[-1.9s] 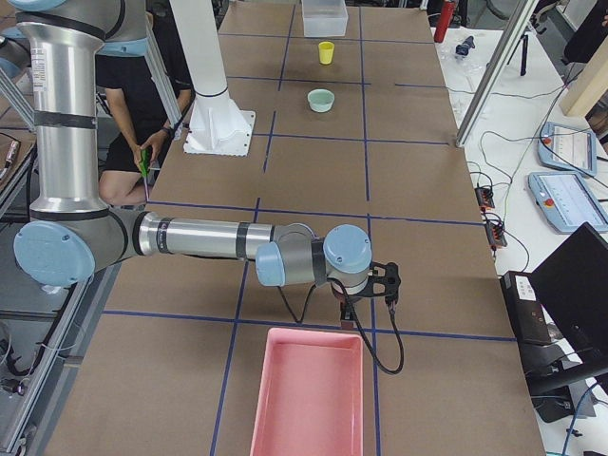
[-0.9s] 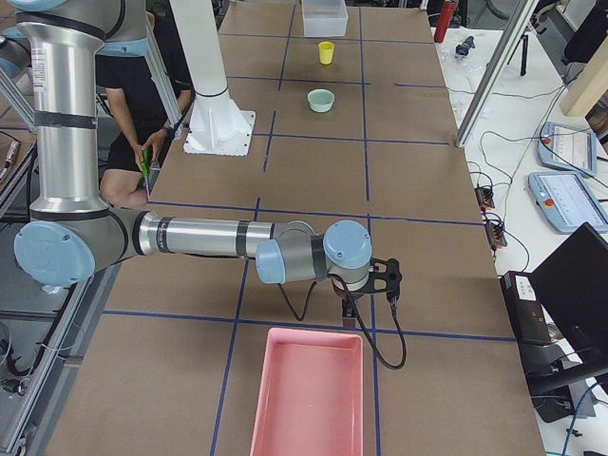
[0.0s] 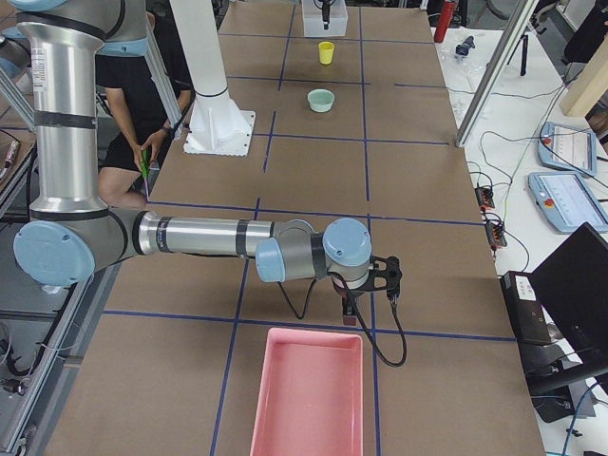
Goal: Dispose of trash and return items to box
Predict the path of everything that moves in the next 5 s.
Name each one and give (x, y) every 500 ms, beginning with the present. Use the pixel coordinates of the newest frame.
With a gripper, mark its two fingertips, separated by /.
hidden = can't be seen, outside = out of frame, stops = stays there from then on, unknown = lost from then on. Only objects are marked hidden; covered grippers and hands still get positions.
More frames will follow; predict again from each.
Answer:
yellow cup: (326, 52) (326, 52) (326, 52) (326, 52) (326, 52) (326, 52) (325, 51) (328, 43) (333, 29) (339, 15) hidden
robot's left gripper: (326, 28)/(325, 33) (327, 35)/(326, 41) (326, 42)/(325, 48) (326, 46)/(324, 51) (325, 49)/(324, 51) (324, 51)/(323, 53) (324, 52)/(324, 52) (325, 46)/(325, 47) (327, 39)/(327, 39) (338, 16)/(338, 16) outside
robot's right gripper: (352, 282)/(351, 316) (352, 282)/(351, 317) (352, 282)/(351, 317) (351, 283)/(350, 317) (351, 283)/(350, 317) (352, 283)/(350, 317) (354, 279)/(353, 313) (354, 268)/(355, 301) (343, 258)/(342, 288) (327, 253)/(322, 281) (309, 245)/(302, 271)

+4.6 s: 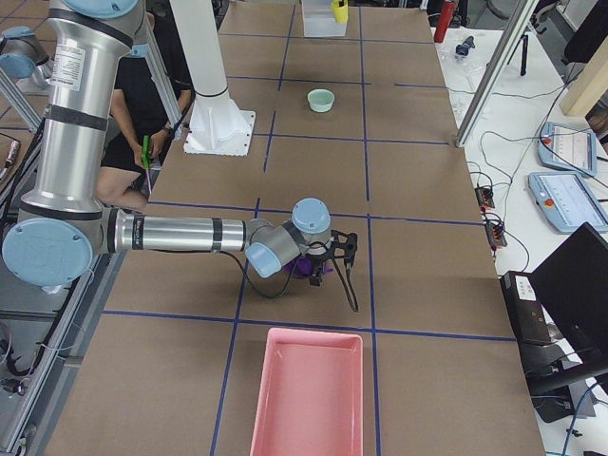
yellow cup: (340, 11) hidden hidden hidden hidden (331, 0) (327, 6) (322, 12) (321, 16) stops
purple cloth: (307, 263) (307, 263) (307, 263) (307, 261) (308, 258) (310, 254) (317, 263) (327, 275) (331, 286) (330, 309) (323, 356)
robot's left gripper: (340, 10)/(340, 10) outside outside outside outside outside (324, 0)/(324, 0) (321, 14)/(321, 15) (323, 15)/(320, 18) (333, 6)/(327, 13) outside/(338, 6)
robot's right gripper: (324, 252)/(319, 280) (304, 244)/(297, 269) (292, 248)/(285, 271) (290, 260)/(285, 275) (292, 260)/(291, 262) (299, 242)/(299, 244) (314, 250)/(314, 252) (322, 264)/(322, 266) (322, 273)/(323, 275) (325, 291)/(325, 293) (325, 338)/(325, 341)

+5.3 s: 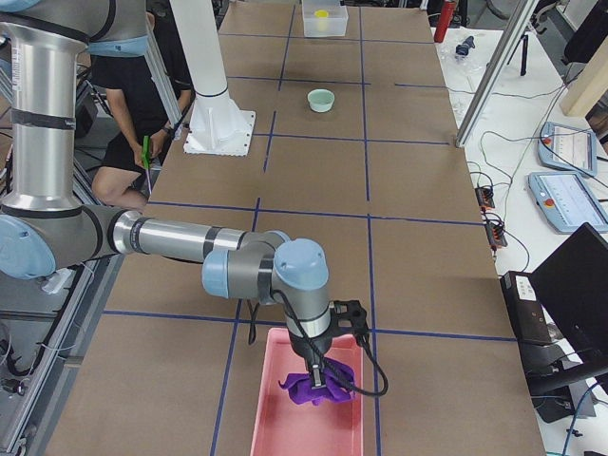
pale green bowl: (321, 100) (321, 100) (321, 100) (321, 100) (321, 100) (321, 100) (323, 96) (329, 83) (335, 71) (341, 54) (347, 35)
purple cloth: (319, 383) (314, 401) (310, 417) stops
robot's left gripper: (344, 4)/(341, 10) (340, 25)/(338, 29) (334, 50)/(335, 54) (326, 71)/(328, 76) (320, 84)/(322, 91) (318, 90)/(320, 98) (318, 96)/(319, 98) (319, 94)/(319, 94) (329, 72)/(329, 72) (342, 54)/(342, 54) (355, 36)/(355, 36)
robot's right gripper: (317, 380)/(317, 383) (308, 383)/(309, 407) (322, 347)/(323, 387) (325, 316)/(329, 353) (328, 298)/(329, 333) (330, 281)/(328, 315) (330, 279)/(328, 313) (330, 278)/(328, 312) (329, 279)/(328, 313) (332, 268)/(330, 301) (333, 266)/(331, 299)

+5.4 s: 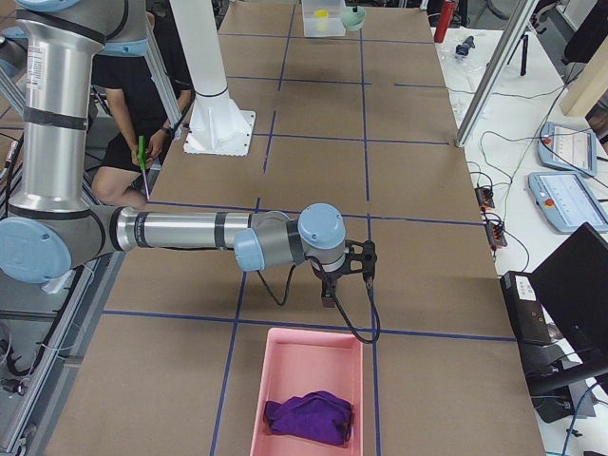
pale green bowl: (352, 18) hidden hidden hidden (324, 11) stops
robot's left gripper: (354, 15)/(354, 16) outside outside outside outside outside outside outside stops

